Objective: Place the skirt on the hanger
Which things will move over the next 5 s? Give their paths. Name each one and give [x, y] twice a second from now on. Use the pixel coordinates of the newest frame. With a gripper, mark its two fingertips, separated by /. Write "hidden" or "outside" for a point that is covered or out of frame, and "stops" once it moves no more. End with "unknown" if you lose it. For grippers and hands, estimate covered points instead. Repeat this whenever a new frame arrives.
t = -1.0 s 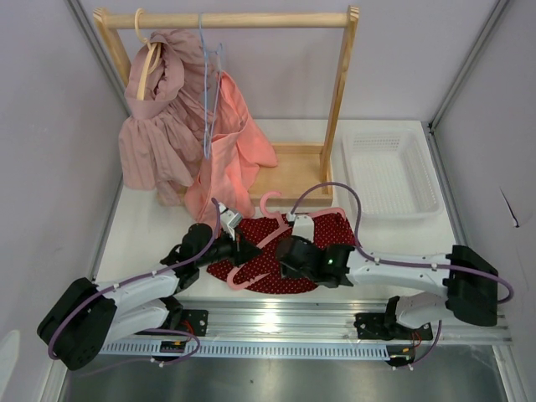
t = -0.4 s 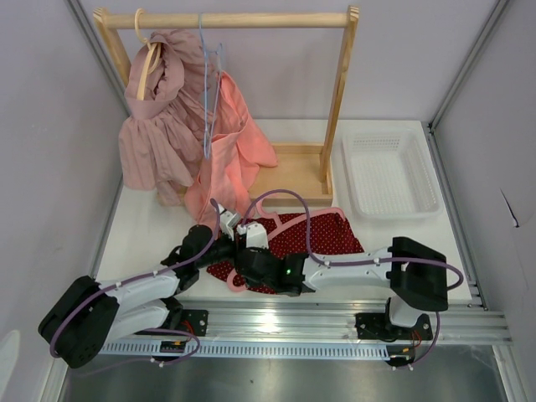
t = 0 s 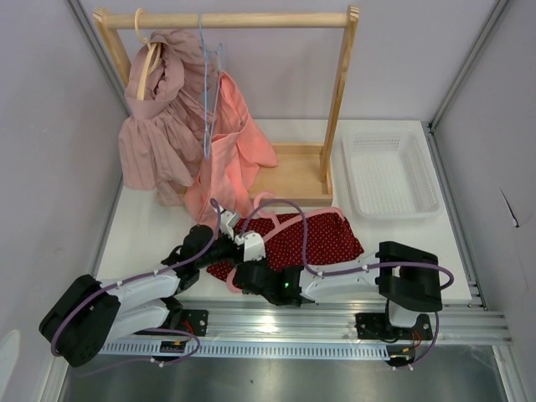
red polka-dot skirt: [286, 251] [286, 251] [286, 251] [286, 251] [286, 247] [286, 245] [285, 246] [284, 248] [282, 249] [277, 250] [270, 241]
pink plastic hanger: [279, 235] [279, 235] [279, 235] [279, 234] [280, 229] [279, 222] [278, 217] [277, 214] [275, 210] [270, 205] [265, 199]
robot's left gripper: [258, 250]/[258, 250] [258, 250]/[258, 250] [258, 250]/[258, 250] [259, 250]/[259, 250] [259, 246]/[259, 246] [261, 234]/[261, 234] [260, 231]/[260, 231] [258, 227]/[258, 227] [258, 220]/[258, 220] [248, 219]/[248, 219] [245, 211]/[245, 211]
robot's right gripper: [240, 276]/[249, 272] [245, 278]/[253, 274] [243, 278]/[252, 273] [251, 271]/[251, 271] [254, 262]/[254, 262] [259, 265]/[259, 265] [266, 280]/[266, 280] [281, 292]/[281, 292] [286, 298]/[286, 298] [287, 303]/[287, 303] [279, 313]/[287, 307]

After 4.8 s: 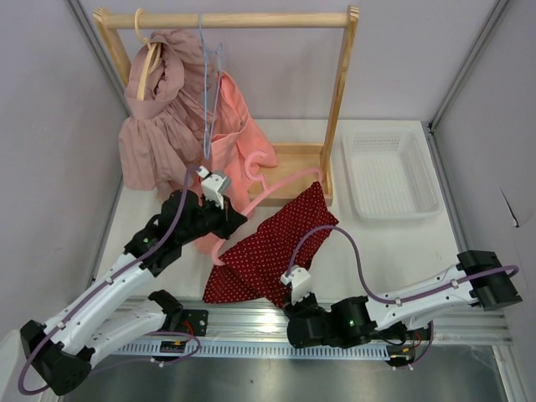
red polka-dot skirt: [271, 248] [266, 226] [265, 220] [251, 186] [262, 153] [265, 122] [269, 123] [261, 119] [264, 119] [262, 120] [260, 121]
pink plastic hanger: [265, 201] [265, 194] [254, 182] [243, 142] [253, 104] [258, 74] [263, 75] [258, 72] stops
robot's left gripper: [245, 217]/[245, 217] [244, 213]/[244, 213] [231, 207]/[231, 207] [221, 169]/[221, 169] [242, 132]/[242, 132] [250, 98]/[250, 98] [255, 96]/[255, 96] [253, 93]/[253, 93] [257, 93]/[257, 93] [247, 99]/[270, 104] [203, 151]/[227, 161]
robot's right gripper: [285, 310]/[286, 309] [262, 295]/[282, 283] [330, 198]/[349, 201] [332, 187]/[350, 191] [328, 181]/[346, 185] [329, 182]/[348, 186] [333, 183]/[351, 187] [335, 184]/[353, 187] [336, 185]/[354, 188] [334, 187]/[354, 191] [328, 191]/[356, 196]

